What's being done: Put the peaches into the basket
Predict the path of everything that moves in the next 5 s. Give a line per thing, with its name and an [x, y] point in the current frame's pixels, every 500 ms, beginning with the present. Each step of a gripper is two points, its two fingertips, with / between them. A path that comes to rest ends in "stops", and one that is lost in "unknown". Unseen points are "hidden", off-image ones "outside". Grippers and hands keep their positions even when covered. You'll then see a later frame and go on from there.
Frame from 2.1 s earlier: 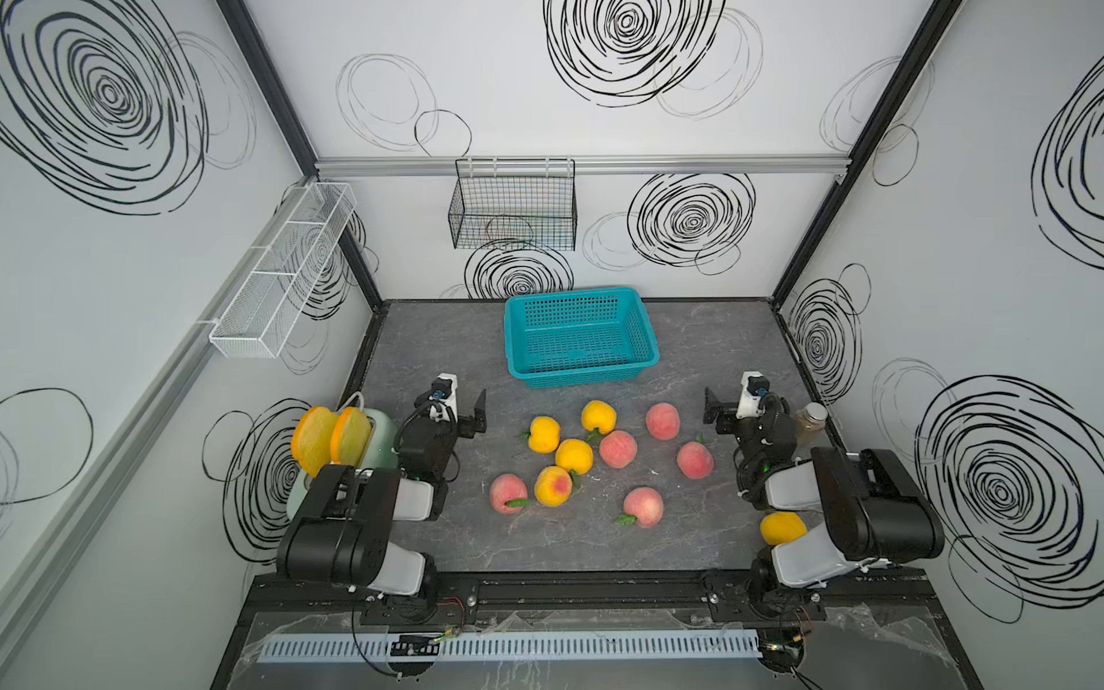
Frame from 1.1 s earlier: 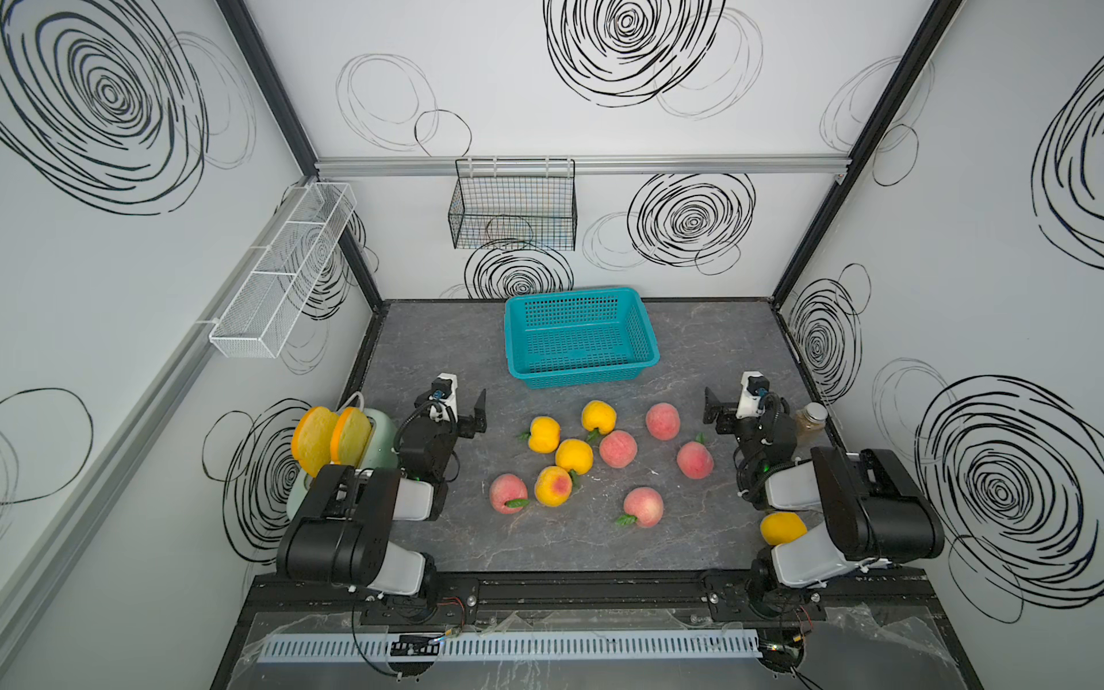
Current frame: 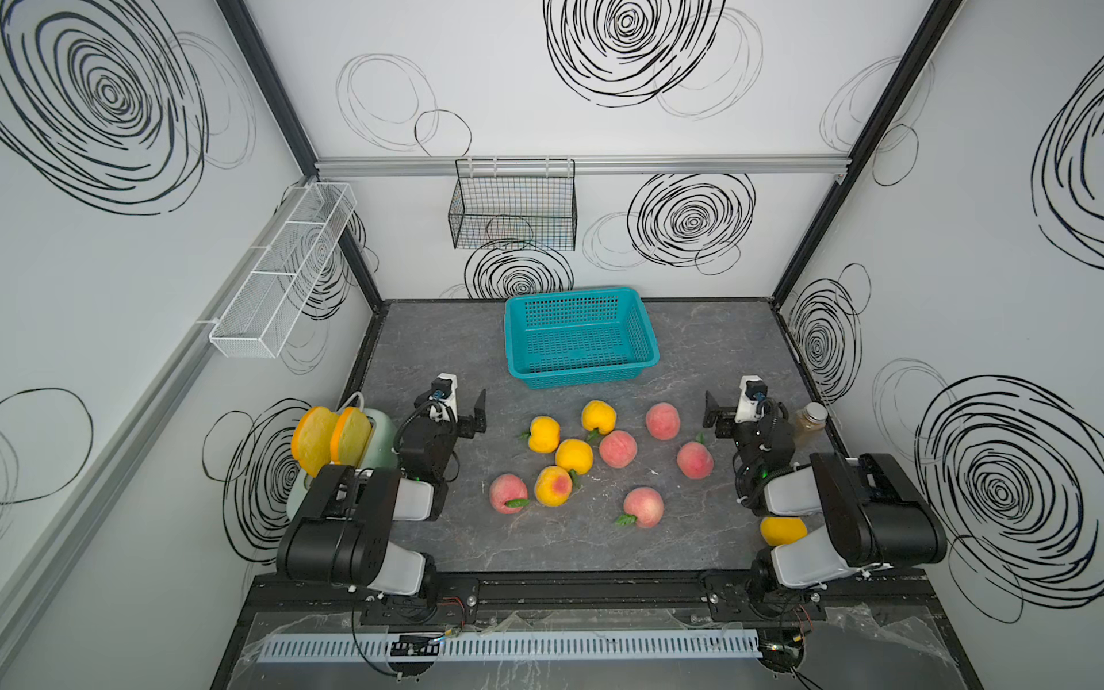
pink peach: [509, 495] [509, 495] [509, 495] [509, 495] [509, 495] [509, 495] [509, 495] [509, 495] [508, 490] [509, 455] [532, 379]
robot's left gripper: [442, 385]/[483, 391] [438, 359]/[481, 362] [446, 380]/[478, 365] [473, 423]/[507, 408] [479, 474]/[520, 460] [478, 500]/[519, 483] [485, 506]/[524, 490] [494, 504]/[522, 493] [493, 498]/[520, 488] [490, 467]/[517, 457] [516, 384]/[544, 378]
robot's right gripper: [707, 393]/[749, 392] [735, 373]/[777, 385] [678, 387]/[711, 390] [658, 398]/[694, 398] [657, 399]/[693, 399] [649, 397]/[686, 397] stops

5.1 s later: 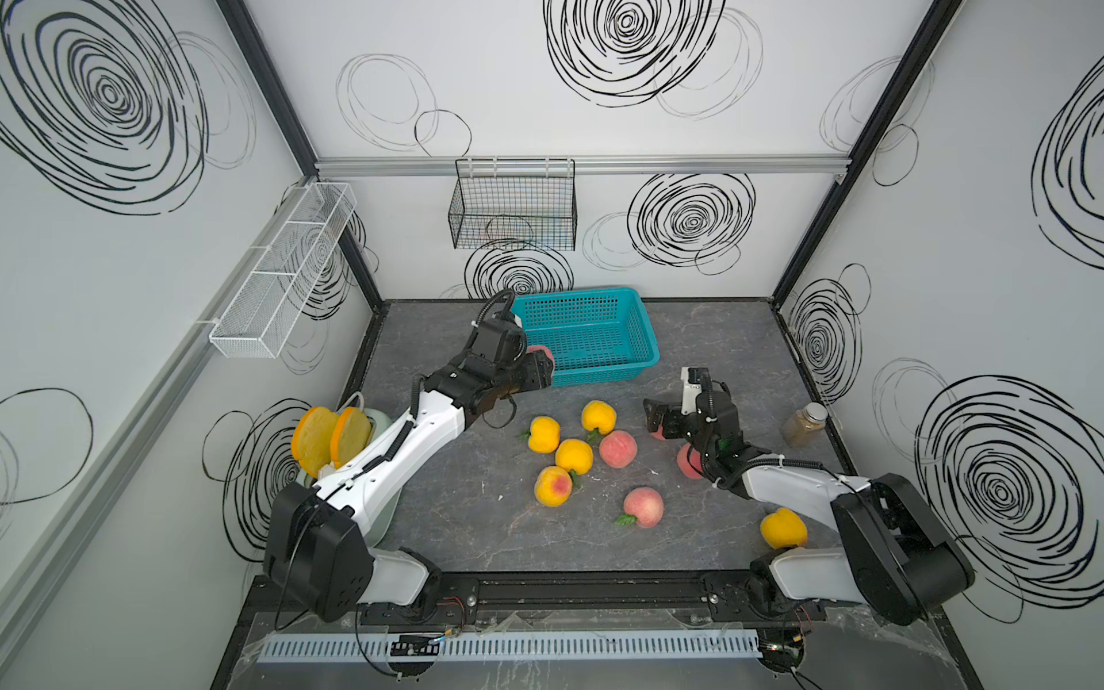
pink peach: [538, 362] hidden hidden hidden hidden hidden hidden [534, 335] [545, 347] hidden [554, 342]
robot's left gripper: [522, 370]/[550, 365] [548, 342]/[574, 337] [535, 325]/[561, 325] [530, 323]/[554, 327] [521, 330]/[547, 336] [518, 330]/[549, 339] [544, 323]/[578, 332] [573, 353]/[608, 364] [575, 367]/[610, 376] [562, 357]/[601, 364] [523, 366]/[566, 373]

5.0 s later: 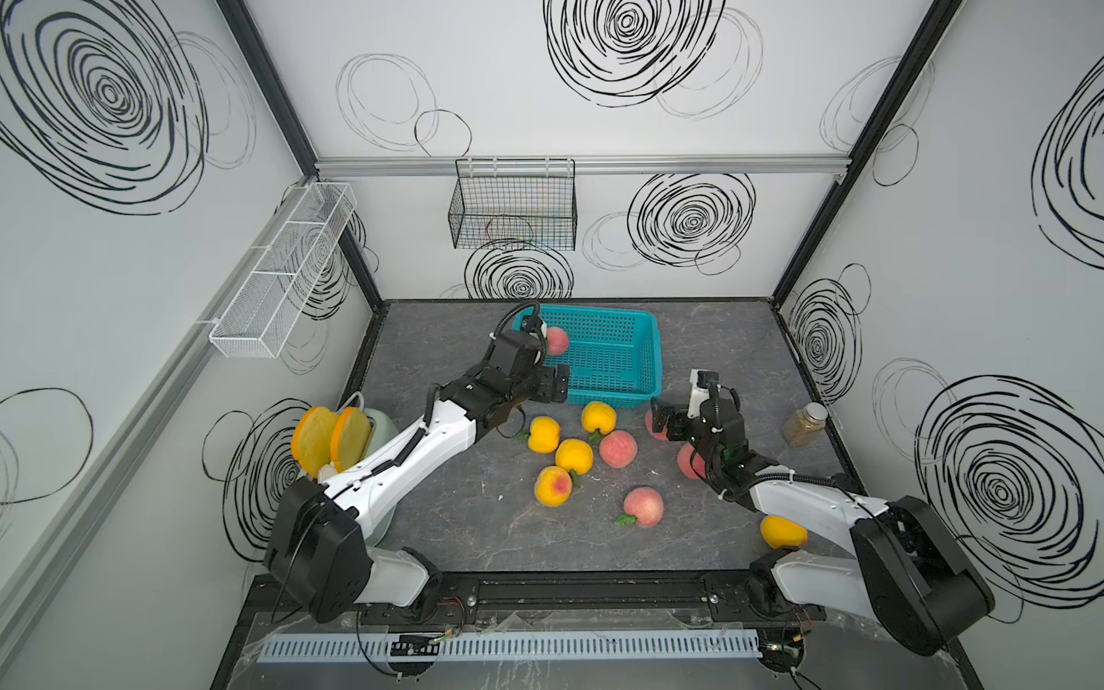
yellow peach: [783, 530] [783, 530] [783, 530] [783, 530] [780, 533] [775, 536] [770, 539] stops
robot's left gripper: [523, 366]/[566, 373] [462, 402]/[500, 396] [458, 408]/[489, 394] [460, 410]/[489, 394] [460, 410]/[489, 394] [459, 409]/[489, 393] stops
robot's right gripper: [652, 400]/[691, 402] [665, 405]/[704, 410] [695, 410]/[734, 430] [748, 446]/[786, 485] [769, 470]/[802, 514] [766, 484]/[799, 524] [743, 482]/[773, 519] [721, 458]/[754, 493] [752, 482]/[793, 514] [744, 500]/[794, 519] [726, 517]/[771, 524]

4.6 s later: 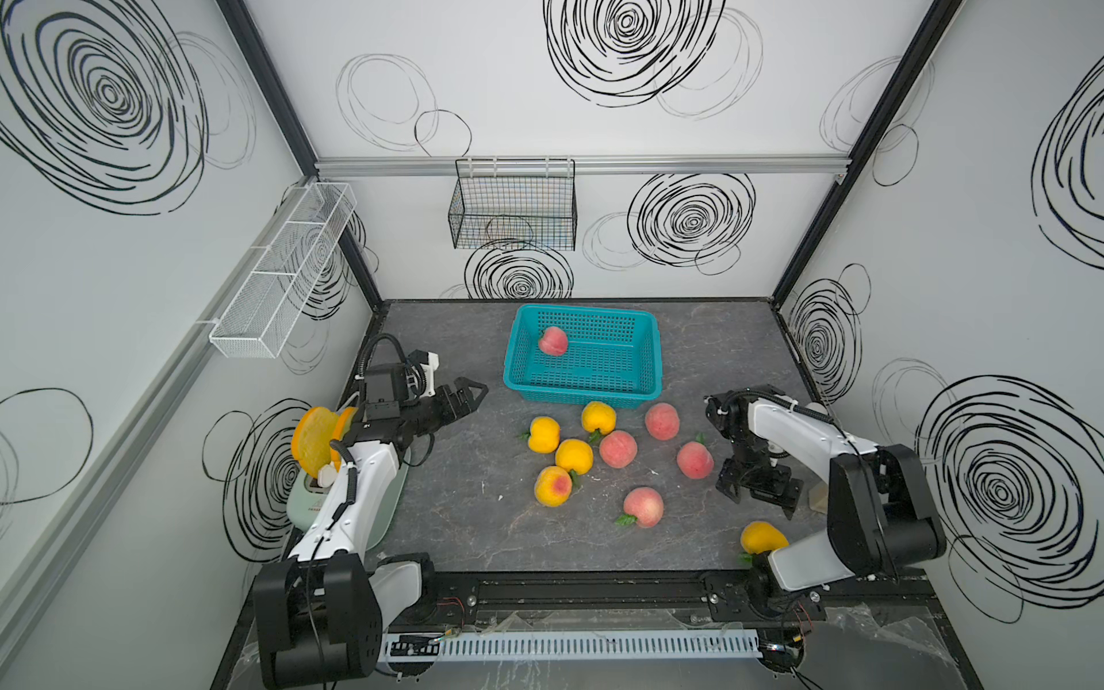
robot's left gripper: [458, 405]/[486, 389] [454, 405]/[482, 388] [453, 405]/[481, 387] [457, 404]/[486, 387] [559, 414]/[595, 425] [674, 503]/[707, 540] [724, 490]/[762, 520] [726, 515]/[766, 542] [732, 526]/[773, 552] [744, 523]/[785, 547] [765, 530]/[804, 555]
robot's right gripper: [740, 504]/[790, 519] [727, 518]/[770, 524] [720, 515]/[758, 517] [697, 457]/[746, 464] [722, 394]/[769, 414] [747, 365]/[781, 390] [745, 358]/[778, 381] [741, 357]/[774, 378] [735, 358]/[770, 378] [734, 359]/[771, 378] [752, 359]/[791, 381]

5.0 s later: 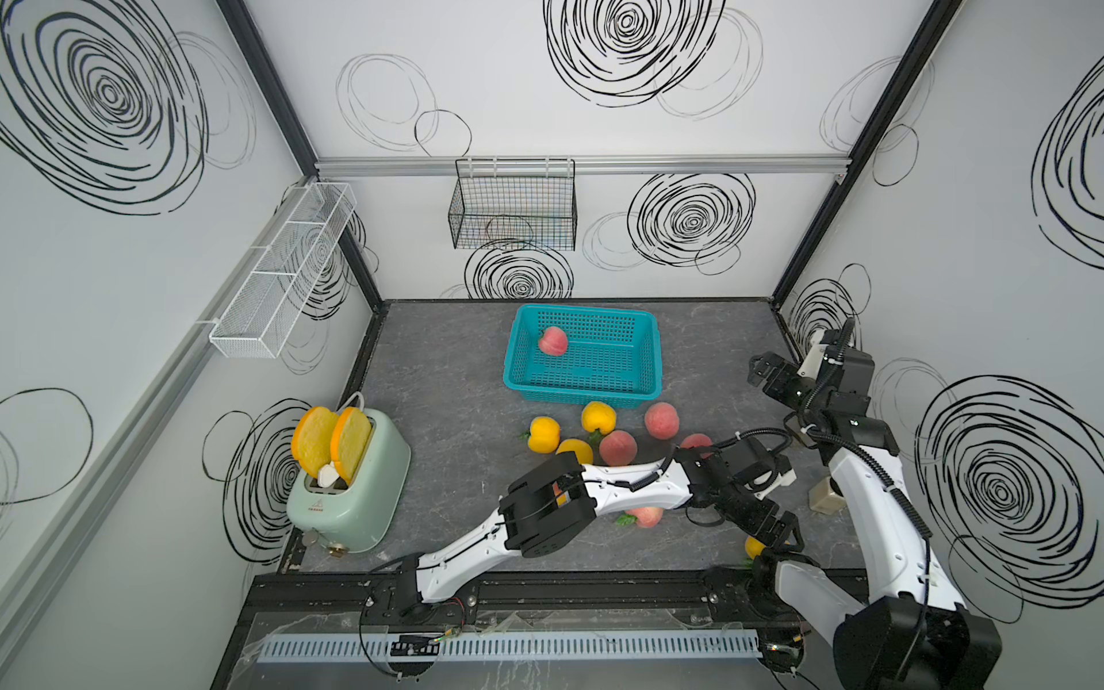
yellow peach: [768, 547] [769, 547] [770, 547] [781, 524] [796, 512] [808, 534] [818, 545] stops
robot's left gripper: [765, 530]/[804, 555] [753, 527]/[791, 551] [741, 535]/[777, 562] [734, 553]/[758, 576] [706, 526]/[736, 548] [678, 460]/[709, 478] [621, 409]/[654, 419] [605, 408]/[637, 417] [605, 407]/[637, 417] [597, 405]/[628, 415] [581, 401]/[612, 409]
robot's right gripper: [752, 359]/[791, 381] [761, 357]/[796, 383] [764, 353]/[800, 379] [767, 351]/[803, 377] [769, 352]/[806, 378] [751, 380]/[795, 406] [764, 474]/[801, 515] [786, 498]/[816, 540] [790, 468]/[827, 511] [780, 501]/[824, 535] [779, 506]/[824, 536]

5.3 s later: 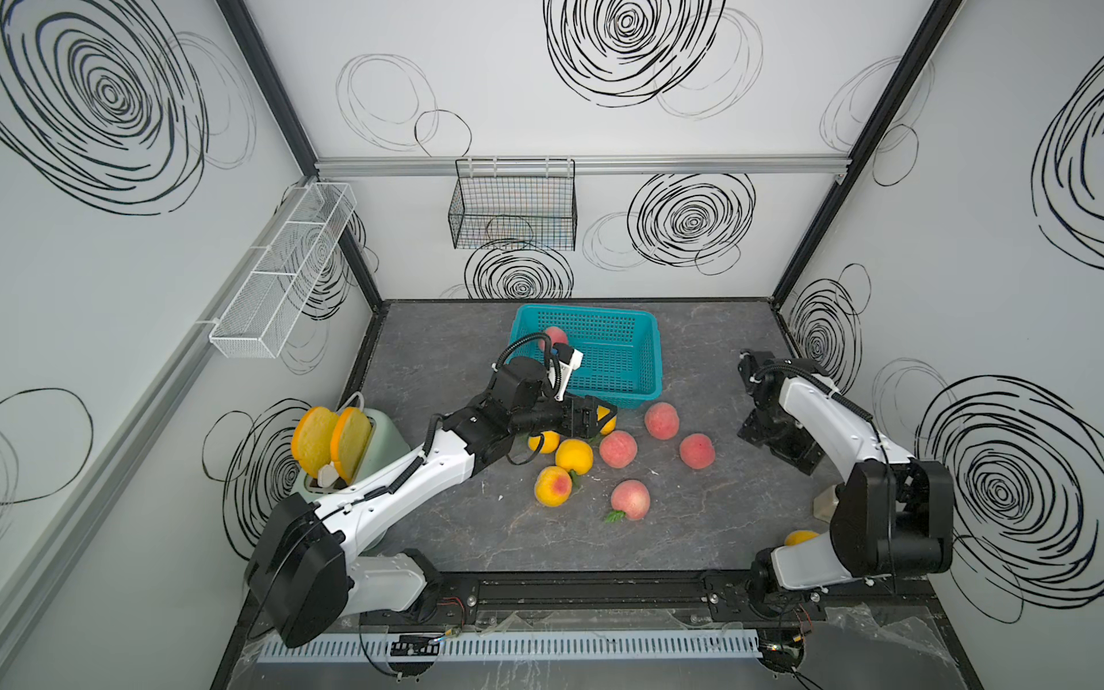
yellow peach: [807, 550] [808, 551] [809, 552] [811, 554] [812, 554] [816, 551] [837, 540] stops
robot's left gripper: [585, 403]/[617, 411] [681, 451]/[712, 474] [758, 506]/[789, 535] [802, 528]/[832, 561] [813, 520]/[843, 559] [793, 513]/[818, 554] [779, 530]/[801, 571] [726, 523]/[748, 557] [662, 448]/[687, 478] [629, 432]/[653, 458] [604, 412]/[629, 434]
robot's right gripper: [763, 448]/[810, 474] [793, 372]/[843, 406] [783, 323]/[833, 350] [775, 329]/[826, 351] [768, 332]/[818, 353] [762, 335]/[810, 356] [758, 338]/[805, 359] [764, 367]/[813, 391] [774, 431]/[823, 467] [721, 480]/[774, 500] [713, 485]/[765, 494]

